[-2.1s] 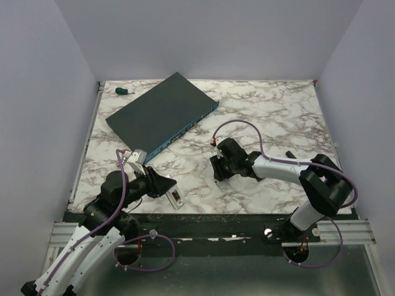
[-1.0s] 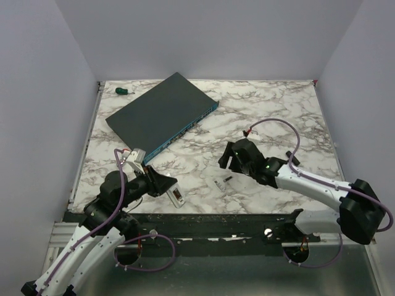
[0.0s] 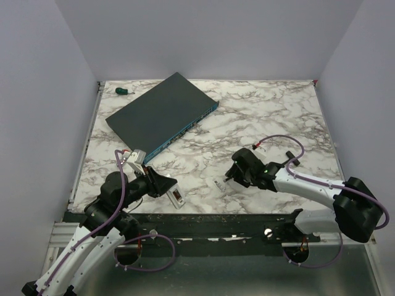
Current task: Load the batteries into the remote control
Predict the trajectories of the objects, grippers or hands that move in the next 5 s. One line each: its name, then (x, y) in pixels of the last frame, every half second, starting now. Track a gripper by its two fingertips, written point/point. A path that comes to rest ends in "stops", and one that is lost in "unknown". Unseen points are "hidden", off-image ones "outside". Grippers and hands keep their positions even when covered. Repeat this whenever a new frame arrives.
small black battery: (228, 179) (227, 179) (226, 179) (225, 179) (223, 179) (226, 180) (227, 178) (226, 165) (228, 167) (230, 181) (230, 192)
robot's right gripper: (227, 174)/(235, 179) (228, 177)/(234, 181) (225, 175)/(231, 178) (224, 173)/(229, 175) (225, 173)/(229, 175) (225, 175)/(228, 176) (229, 174)/(230, 175) (229, 158)/(230, 158) (228, 160)/(228, 159) (233, 172)/(232, 171) (234, 192)/(233, 190)

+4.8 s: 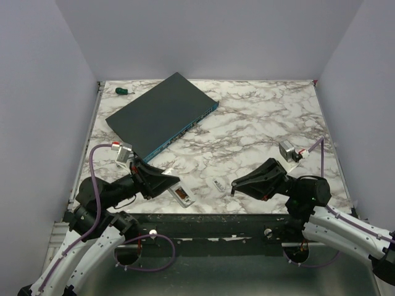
small black battery: (233, 191) (227, 194) (226, 198) (226, 198) hidden hidden hidden hidden hidden hidden hidden
robot's left gripper: (177, 174)/(178, 177) (179, 175)/(180, 178) (180, 175)/(180, 178) (180, 174)/(180, 177) (179, 175)/(180, 178) (175, 180)/(175, 185) stops
robot's right gripper: (234, 184)/(233, 183) (228, 195)/(228, 192) (228, 198)/(227, 196) (229, 203)/(228, 201) (218, 167)/(219, 165) (229, 160)/(230, 160) (225, 173)/(228, 172) (221, 173)/(232, 170) (226, 180)/(233, 179) (226, 180)/(233, 179) (226, 178)/(228, 178)

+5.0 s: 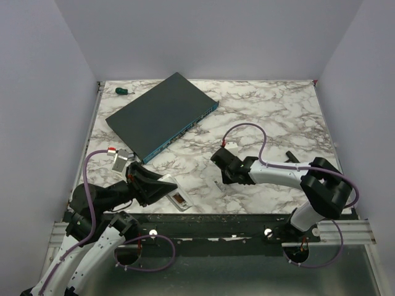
white remote control: (175, 192) (179, 187) (187, 184) (188, 180) (188, 179) (188, 179) (188, 179) (188, 179) (188, 180) (190, 182) (191, 189)
small black battery: hidden (228, 166) (217, 164) (199, 182) (193, 183) (191, 182) (189, 181) (189, 181) hidden (192, 185) (193, 191)
robot's left gripper: (175, 180)/(176, 184) (178, 173)/(179, 176) (186, 170)/(187, 170) (184, 167)/(185, 167) (183, 166)/(184, 166) (183, 167)/(184, 166) (183, 167)/(184, 166) (183, 167)/(184, 166) (184, 168)/(184, 167) (184, 170)/(185, 169) (188, 176)/(188, 174)
robot's right gripper: (227, 178)/(228, 178) (230, 170)/(230, 170) (218, 169)/(218, 169) (202, 184)/(202, 184) (196, 184)/(196, 184) (195, 186)/(195, 186) (194, 186)/(196, 184) (193, 186)/(196, 183) (188, 184)/(192, 180) (205, 170)/(216, 162) (212, 189)/(217, 175)

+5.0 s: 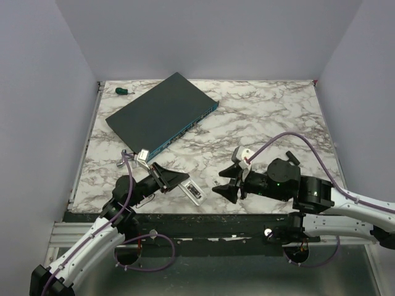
robot's right gripper: (212, 188)/(218, 175) (206, 206)/(205, 196) (199, 207)/(198, 199) (197, 207)/(196, 202) (198, 207)/(197, 203) (197, 206)/(197, 201) (197, 204)/(197, 199) (198, 204)/(197, 199) (197, 204)/(196, 200) (196, 203)/(195, 199) (195, 202)/(194, 198)

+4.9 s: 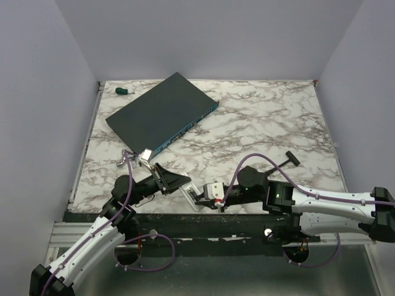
white battery cover: (219, 184) hidden hidden (219, 184) hidden (219, 184) hidden hidden hidden (215, 175) (209, 166)
robot's right gripper: (195, 202)/(194, 198) (194, 200)/(194, 199) (191, 197)/(191, 197) (200, 196)/(201, 180) (211, 184)/(226, 176) (220, 188)/(234, 182) (216, 192)/(226, 186) (217, 190)/(224, 186) (219, 190)/(223, 187) (220, 187)/(224, 185) (212, 169)/(216, 166)

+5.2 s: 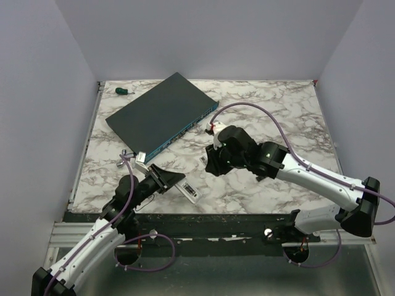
white battery cover: (205, 161) (192, 176) (188, 181) (188, 181) (188, 181) (188, 182) (187, 183) (186, 182) (186, 182) hidden hidden
robot's right gripper: (207, 170)/(211, 166) (195, 184)/(199, 180) (194, 190)/(198, 186) (193, 189)/(197, 185) (192, 189)/(196, 185) (192, 190)/(195, 186) (192, 191)/(195, 187) (191, 190)/(194, 186) stops

